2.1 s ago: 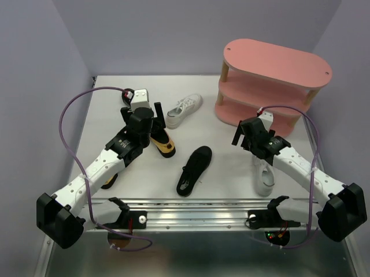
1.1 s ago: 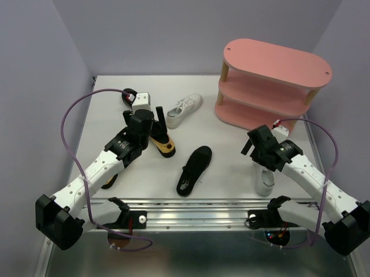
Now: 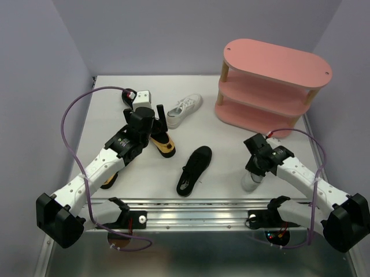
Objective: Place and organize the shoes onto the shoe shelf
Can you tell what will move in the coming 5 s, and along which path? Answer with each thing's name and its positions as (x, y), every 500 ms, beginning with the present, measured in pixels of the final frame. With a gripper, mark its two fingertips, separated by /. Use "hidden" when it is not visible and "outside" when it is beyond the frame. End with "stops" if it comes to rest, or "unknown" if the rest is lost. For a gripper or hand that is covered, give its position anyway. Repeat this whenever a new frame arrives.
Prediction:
white sneaker: (261, 165) (259, 159) (257, 155) (259, 149) (259, 147) (262, 141) (266, 135) (268, 129) stops
robot's left gripper: (142, 121)/(163, 119) (140, 119)/(161, 117) (139, 118)/(160, 115) (138, 117)/(159, 115) (137, 119)/(159, 116) (137, 119)/(158, 116) (134, 119)/(155, 115) (134, 119)/(156, 116) (136, 120)/(158, 117) stops
robot's right gripper: (250, 170)/(250, 170) (248, 164)/(248, 164) (247, 160)/(247, 160) (249, 155)/(249, 155) (250, 153)/(250, 153) (252, 149)/(252, 149) (258, 139)/(259, 139) (262, 132)/(265, 132) (259, 126)/(276, 129) (257, 138)/(277, 144) (261, 140)/(280, 147)

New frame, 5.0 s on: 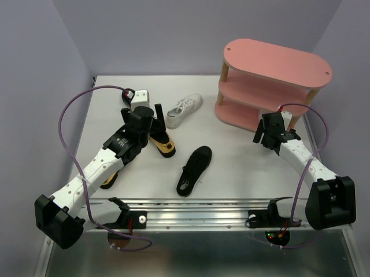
white sneaker: (268, 130) (269, 129) (270, 127) (272, 125) (275, 124) stops
white sneaker: (184, 111) (184, 111) (184, 111) (184, 111) (184, 111) (184, 111) (184, 111) (184, 111) (187, 119) (204, 127) (225, 130)
robot's left gripper: (139, 120)/(160, 118) (140, 120)/(161, 118) (139, 120)/(160, 118) (139, 120)/(160, 118) (138, 119)/(159, 117) (140, 117)/(161, 114) (164, 111)/(179, 112) (161, 113)/(171, 112) (171, 119)/(171, 119) (178, 124)/(178, 124) (206, 135)/(206, 135)
robot's right gripper: (261, 140)/(281, 147) (263, 135)/(279, 141) (266, 135)/(276, 138) (270, 130)/(279, 133) (269, 127)/(284, 135) (264, 129)/(282, 138) (264, 134)/(282, 143) (264, 135)/(283, 144) (264, 134)/(283, 143) (264, 134)/(283, 143) (268, 130)/(287, 140)

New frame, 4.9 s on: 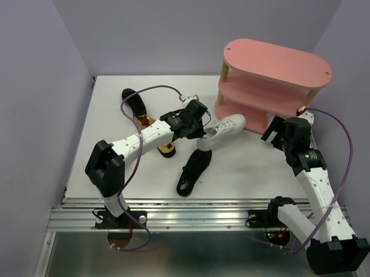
white sneaker: (221, 132) (233, 124) (242, 120) (245, 115) stops
robot's left gripper: (202, 134)/(202, 134) (216, 128)/(216, 128) (227, 124)/(227, 124) (233, 119)/(233, 119) (235, 120)/(236, 119) (232, 127)/(245, 120) (194, 138)/(210, 135) (171, 146)/(184, 146) (169, 180)/(182, 181) (177, 186)/(183, 186) (174, 187)/(186, 187)
robot's right gripper: (266, 132)/(285, 141) (271, 131)/(290, 141) (271, 132)/(291, 142) (272, 131)/(291, 142) (272, 132)/(291, 143) (271, 132)/(291, 143) (257, 132)/(275, 140) (231, 140)/(249, 144) (237, 133)/(256, 138) stops

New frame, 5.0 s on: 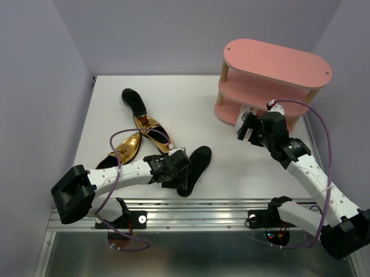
black sneaker: (194, 170) (194, 170) (208, 148) (226, 126) (236, 105) (242, 95) (243, 88) (244, 84) (247, 85) stops
robot's left gripper: (174, 187)/(186, 187) (180, 187)/(180, 187) (191, 166)/(191, 166) (205, 143)/(205, 143) (217, 122)/(217, 122) (225, 109)/(225, 109) (226, 102)/(226, 102) (230, 98)/(230, 98) (232, 92)/(240, 91) (206, 88)/(222, 90) (129, 91)/(143, 86)
robot's right gripper: (239, 131)/(258, 136) (239, 131)/(258, 136) (244, 130)/(263, 135) (262, 120)/(282, 129) (264, 121)/(284, 131) (262, 122)/(282, 132) (262, 124)/(282, 133) (264, 123)/(284, 133) (263, 124)/(284, 133) (260, 124)/(280, 134) (257, 125)/(277, 134)

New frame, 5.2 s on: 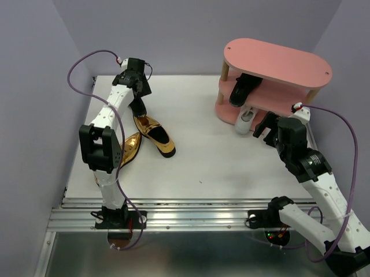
black sneaker: (134, 103) (135, 102) (136, 102) (143, 96) (178, 116) (206, 140) (205, 146) (205, 146) (209, 147) (218, 148) (231, 138)
robot's left gripper: (128, 99)/(144, 94) (131, 105)/(143, 102) (137, 106)/(137, 106) (140, 97)/(141, 97) (187, 112)/(188, 112) (207, 151)/(216, 152) (174, 141)/(190, 138) (154, 145)/(170, 137) (154, 145)/(170, 137) (152, 129)/(169, 121) (153, 126)/(170, 118)
robot's right gripper: (257, 125)/(277, 134) (257, 125)/(277, 134) (256, 125)/(276, 134) (256, 125)/(276, 134) (256, 124)/(276, 133) (250, 127)/(270, 133) (213, 158)/(231, 156) (208, 157)/(226, 156) (214, 160)/(214, 160) (231, 162)/(231, 162) (240, 153)/(240, 153)

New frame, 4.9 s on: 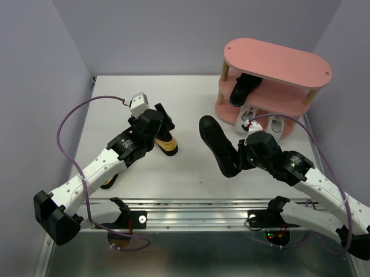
black sneaker: (220, 145) (257, 125) (264, 125) (267, 119) (278, 110) (279, 102) (278, 96) stops
robot's left gripper: (153, 126)/(170, 118) (154, 125)/(171, 118) (157, 126)/(175, 119) (158, 124)/(175, 118) (158, 125)/(175, 119) (157, 126)/(174, 120) (156, 128)/(173, 122) (156, 129)/(173, 123) (152, 131)/(170, 126) (154, 133)/(171, 127) (155, 133)/(172, 128)
robot's right gripper: (234, 158)/(234, 158) (270, 144)/(270, 144) (271, 145)/(271, 145) (277, 137)/(277, 137) (285, 126)/(285, 126) (286, 114)/(286, 114) (285, 107)/(285, 107) (277, 103)/(290, 110) (281, 91)/(301, 102) (268, 99)/(287, 107) (272, 104)/(277, 106)

